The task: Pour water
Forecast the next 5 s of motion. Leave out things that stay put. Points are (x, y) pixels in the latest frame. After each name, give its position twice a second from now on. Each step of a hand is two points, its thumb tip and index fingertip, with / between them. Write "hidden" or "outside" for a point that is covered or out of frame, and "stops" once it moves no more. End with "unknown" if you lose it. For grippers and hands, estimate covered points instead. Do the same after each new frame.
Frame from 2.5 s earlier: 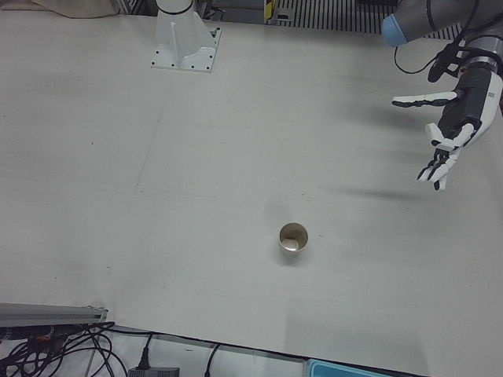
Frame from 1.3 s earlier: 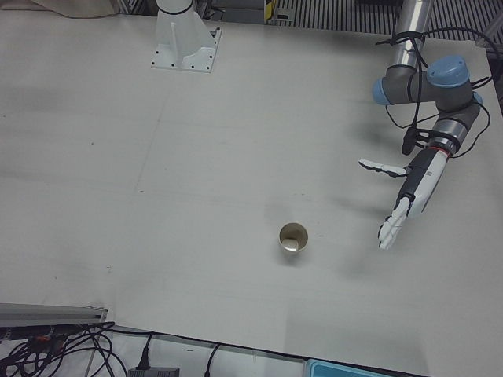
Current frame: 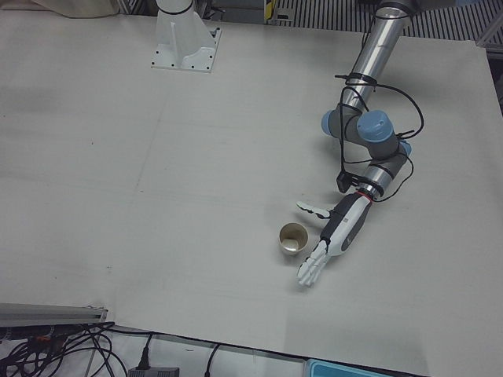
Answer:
beige cup: (293, 239) (293, 239) (289, 238) (286, 238) (280, 238) (270, 233) (266, 229) (270, 228) (277, 228) (283, 228) (291, 225)
right robot hand: (299, 205)/(299, 277) (293, 206)/(292, 276) (283, 215)/(276, 266) (275, 220)/(270, 256) (267, 219)/(265, 248) (256, 211)/(254, 243) (254, 202)/(250, 239) (259, 198)/(255, 239) (264, 198)/(261, 239) (270, 198)/(267, 239) (278, 195)/(275, 236)

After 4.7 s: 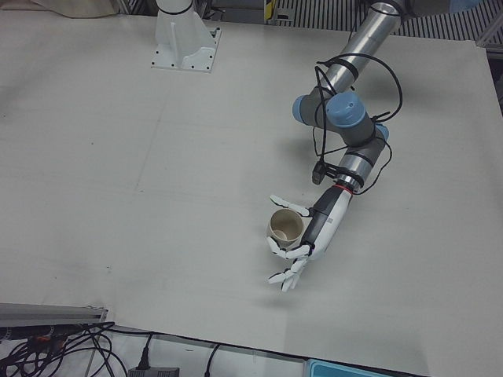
beige cup: (285, 228) (295, 224) (273, 217) (233, 208) (195, 199) (169, 191) (148, 185) (184, 195) (221, 206) (260, 209) (303, 208)
right robot hand: (272, 198)/(269, 239) (281, 194)/(278, 235) (262, 187)/(256, 227) (228, 179)/(216, 216) (196, 170)/(178, 206) (173, 163)/(152, 198) (154, 157)/(131, 192) (186, 166)/(167, 203) (218, 176)/(204, 215) (254, 179)/(244, 219) (292, 178)/(288, 218)

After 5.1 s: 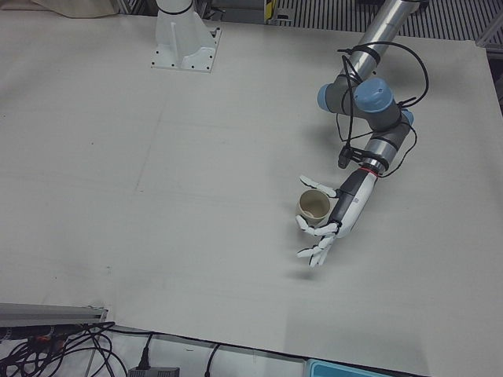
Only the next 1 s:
beige cup: (313, 207) (330, 209) (341, 213)
right robot hand: (302, 178)/(299, 218) (317, 179)/(316, 218) (326, 184)/(331, 225)

